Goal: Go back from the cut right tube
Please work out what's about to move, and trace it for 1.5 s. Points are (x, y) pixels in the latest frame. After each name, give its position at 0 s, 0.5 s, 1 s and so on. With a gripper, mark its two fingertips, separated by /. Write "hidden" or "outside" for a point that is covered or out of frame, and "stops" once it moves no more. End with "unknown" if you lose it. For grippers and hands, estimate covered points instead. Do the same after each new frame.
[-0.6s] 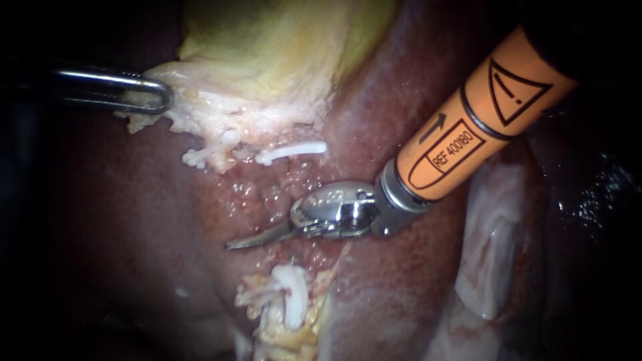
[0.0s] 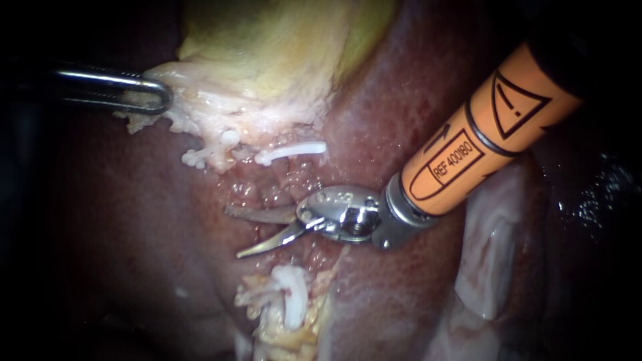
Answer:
right gripper: (225, 210)/(237, 256) (275, 212)/(281, 266) (373, 206)/(382, 264) (411, 183)/(418, 240)

